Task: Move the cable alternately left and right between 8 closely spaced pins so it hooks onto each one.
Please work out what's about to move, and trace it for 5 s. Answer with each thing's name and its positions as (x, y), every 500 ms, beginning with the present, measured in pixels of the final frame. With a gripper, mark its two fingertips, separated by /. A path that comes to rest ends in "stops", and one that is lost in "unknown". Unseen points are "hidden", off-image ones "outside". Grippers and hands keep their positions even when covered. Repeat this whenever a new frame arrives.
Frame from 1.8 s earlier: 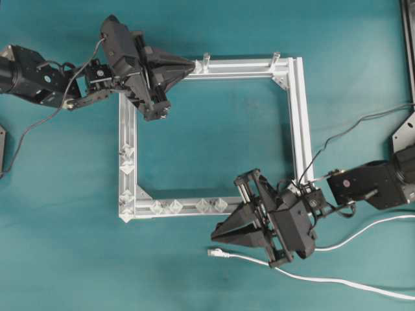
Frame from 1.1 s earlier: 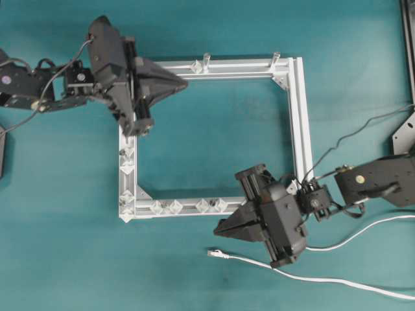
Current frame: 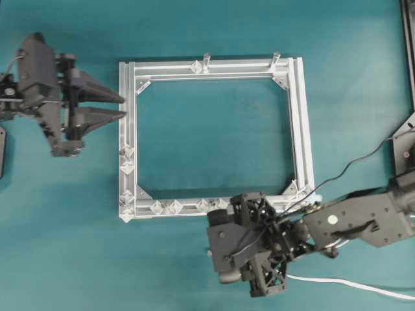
white cable: (340, 259) (340, 259) (340, 259) (341, 259) (342, 260) (346, 263) (349, 263) (348, 259) (345, 252) (345, 251) (342, 246)
robot's left gripper: (120, 93)/(123, 115) (73, 96)/(75, 119) (39, 102)/(39, 125) (39, 104)/(40, 127) stops
robot's right gripper: (223, 270)/(220, 240) (217, 269)/(215, 241) (210, 270)/(208, 243) (216, 255)/(216, 247) (217, 250)/(219, 242) (257, 236)/(263, 230) (282, 220)/(289, 216) (283, 205)/(290, 202) (278, 189)/(286, 187) (278, 189)/(286, 187) (274, 175)/(282, 173)

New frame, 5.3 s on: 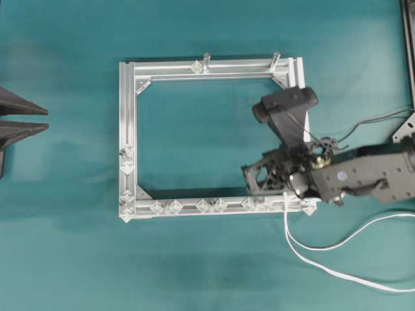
white cable: (337, 239) (333, 234) (328, 232) (328, 233) (329, 235) (331, 237) (331, 237) (330, 236) (329, 235) (327, 234) (322, 233)
robot's right gripper: (267, 155)/(275, 154) (259, 142)/(266, 141) (225, 146)/(232, 144) (220, 158)/(228, 156) (224, 180)/(231, 178) (226, 193)/(234, 191) (228, 192)/(236, 190) (227, 192)/(235, 191) (227, 203)/(235, 202) (233, 229)/(241, 227) (224, 242)/(232, 240)

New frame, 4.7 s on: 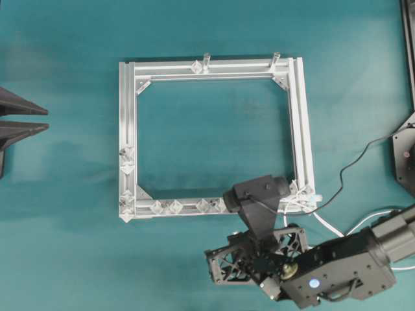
white cable: (326, 234) (320, 232) (314, 230) (310, 229) (311, 230) (312, 231) (312, 231) (312, 230) (311, 229) (307, 225) (303, 221)
robot's right gripper: (231, 236)/(239, 234) (218, 245)/(226, 244) (188, 243)/(197, 242) (181, 237)/(189, 235) (177, 208)/(185, 207) (178, 197)/(186, 196) (178, 195)/(186, 193) (178, 194)/(186, 193) (177, 187)/(185, 185) (174, 163)/(182, 161) (168, 145)/(176, 144)

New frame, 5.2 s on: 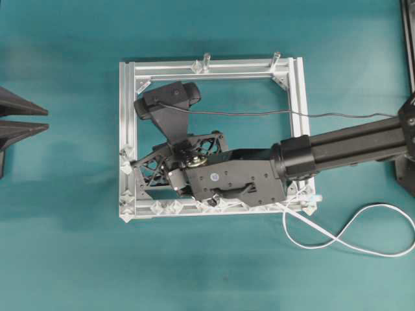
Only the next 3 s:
white cable: (302, 220) (295, 218) (293, 219) (296, 221) (295, 222) stops
robot's right gripper: (162, 147)/(170, 146) (140, 149)/(148, 147) (132, 160)/(141, 158) (131, 182)/(139, 179) (133, 196)/(141, 193) (133, 196)/(141, 193) (134, 215)/(142, 212)

